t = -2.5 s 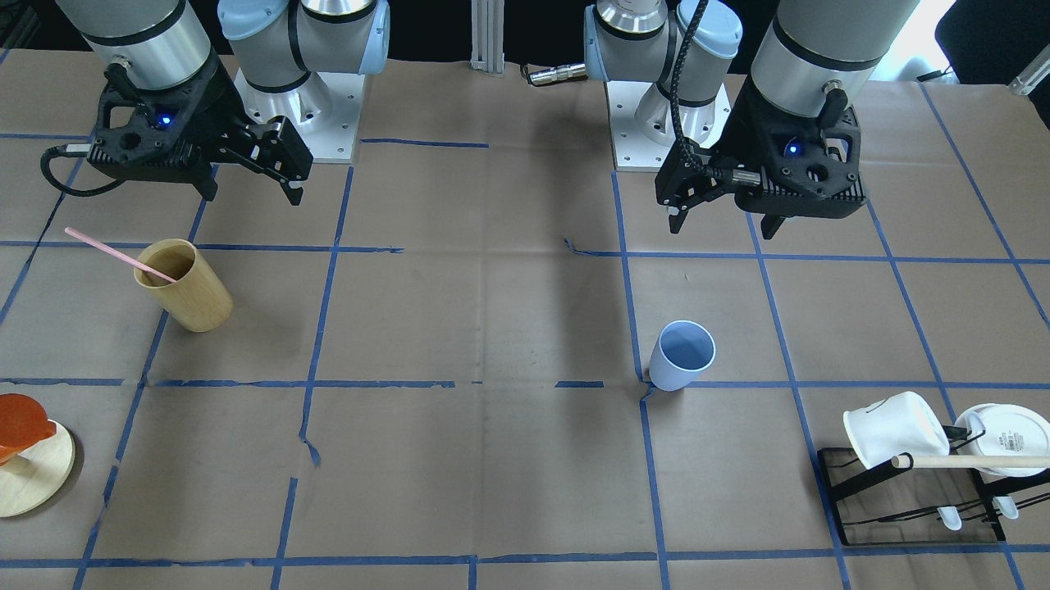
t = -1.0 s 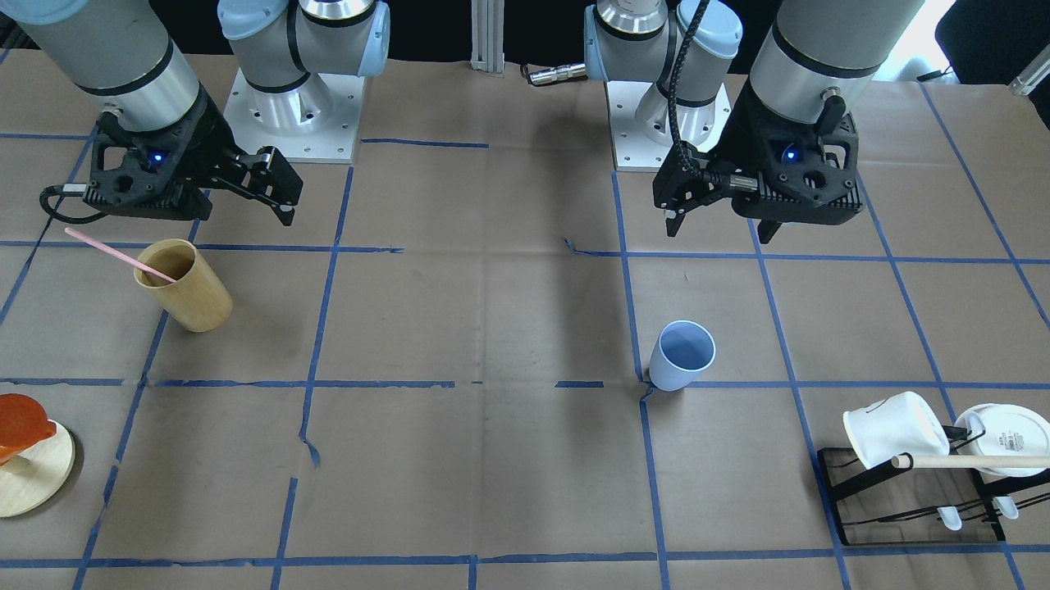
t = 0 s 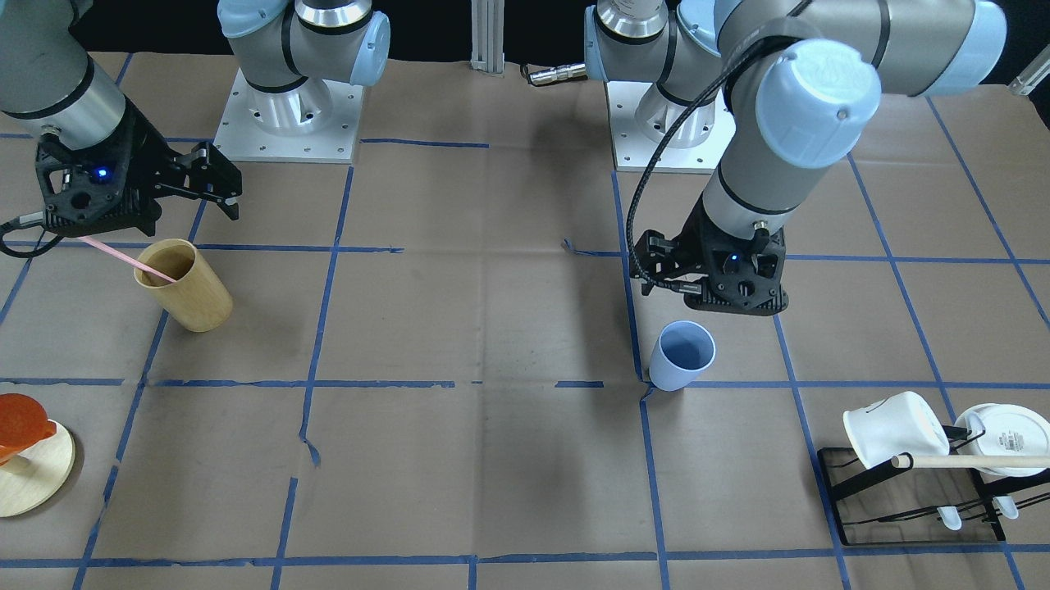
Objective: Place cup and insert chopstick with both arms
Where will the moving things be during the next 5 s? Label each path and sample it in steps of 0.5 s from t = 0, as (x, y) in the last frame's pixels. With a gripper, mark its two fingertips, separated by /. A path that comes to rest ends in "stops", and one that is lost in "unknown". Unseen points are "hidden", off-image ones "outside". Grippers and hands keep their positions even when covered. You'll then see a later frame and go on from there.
light blue cup: (681, 356) (681, 356) (680, 356) (678, 356) (680, 357) (684, 359) (652, 347) (587, 351) (509, 364) (481, 369) (481, 369)
robot's left gripper: (720, 295)/(649, 288) (751, 315)/(686, 311) (745, 326)/(684, 324) (736, 347)/(678, 345) (734, 362)/(685, 360) (715, 360)/(710, 360) (701, 346)/(697, 346) (602, 336)/(598, 336) (521, 358)/(517, 358) (515, 366)/(501, 366) (540, 362)/(486, 363)
robot's right gripper: (233, 214)/(157, 228) (199, 202)/(122, 228) (146, 206)/(67, 233) (98, 213)/(26, 256) (89, 218)/(24, 272) (103, 221)/(46, 276) (117, 223)/(64, 277) (125, 223)/(76, 275) (127, 225)/(80, 276) (127, 228)/(80, 279) (127, 230)/(89, 274)

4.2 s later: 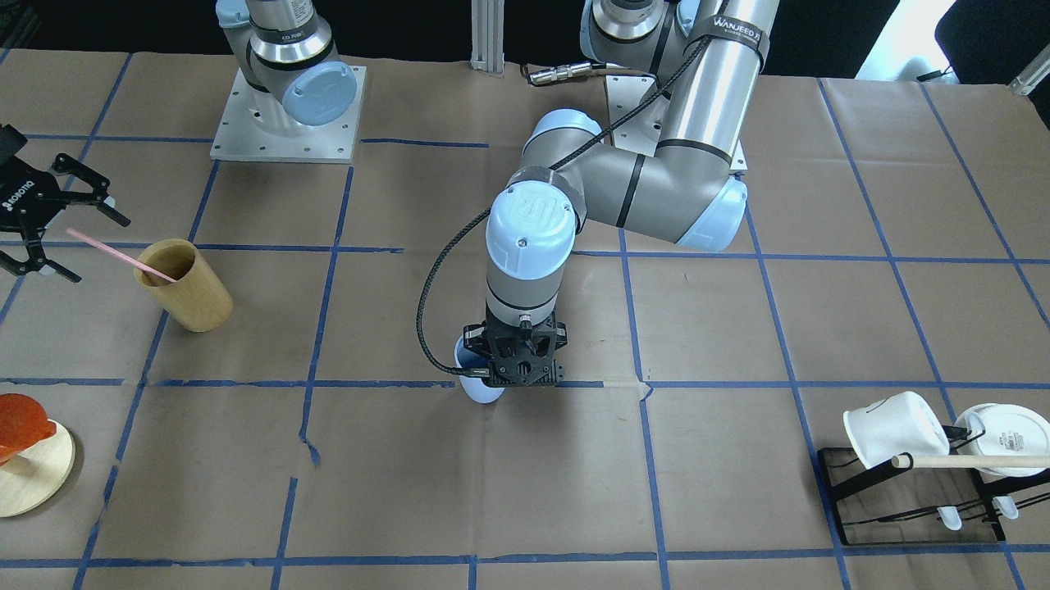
pink chopstick: (135, 262) (132, 260) (130, 258) (126, 255) (108, 252) (90, 248) (83, 248) (79, 249) (92, 250) (167, 257) (243, 263)
tan bamboo holder cup: (185, 285) (185, 285) (185, 285) (185, 285) (180, 284) (175, 282) (176, 290) (178, 300) stops
robot's left gripper: (514, 362)/(510, 362) (522, 365)/(495, 365) (558, 357)/(493, 357) (629, 299)/(555, 295) (705, 247)/(628, 242) (740, 229)/(660, 226) (751, 231)/(670, 230) stops
robot's right gripper: (127, 227)/(80, 278) (127, 227)/(82, 278) (126, 235)/(98, 269) (118, 246)/(113, 252) (112, 242)/(108, 247) (86, 239)/(81, 244) (46, 239)/(40, 244) (31, 218)/(24, 222) (20, 202)/(13, 206) (8, 175)/(0, 180) (172, 205)/(164, 210)

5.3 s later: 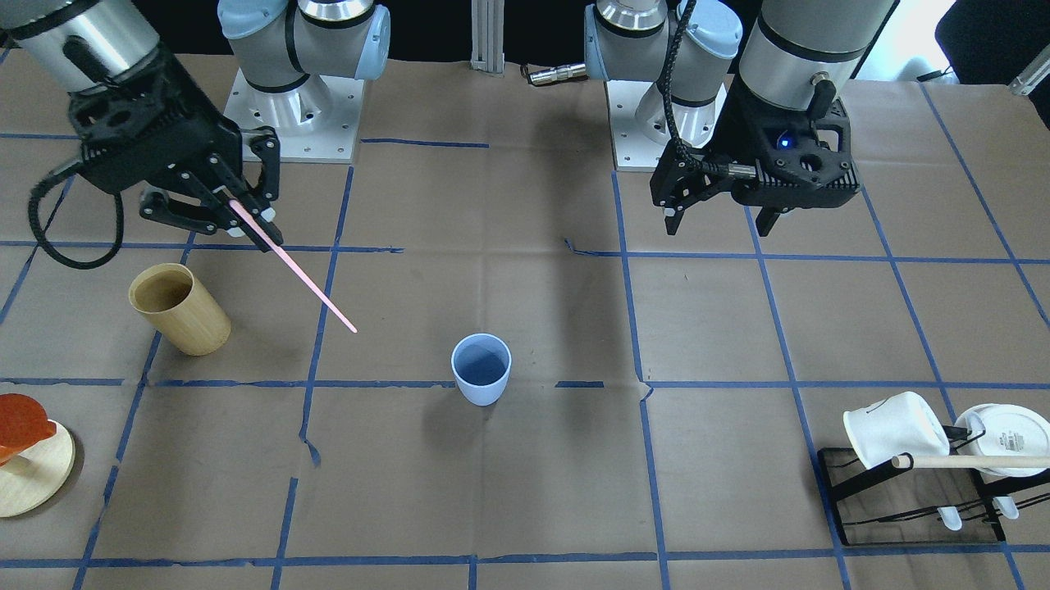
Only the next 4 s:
pink chopstick: (294, 267) (353, 276) (413, 286) (439, 312) (451, 345) (456, 367) stops
robot's right gripper: (273, 241)/(265, 246) (351, 276)/(344, 279) (411, 268)/(404, 271) (437, 284)/(430, 287) (446, 309)/(439, 311) (465, 319)/(409, 336) (359, 311)/(276, 320) (270, 245)/(187, 240) (281, 223)/(201, 214)

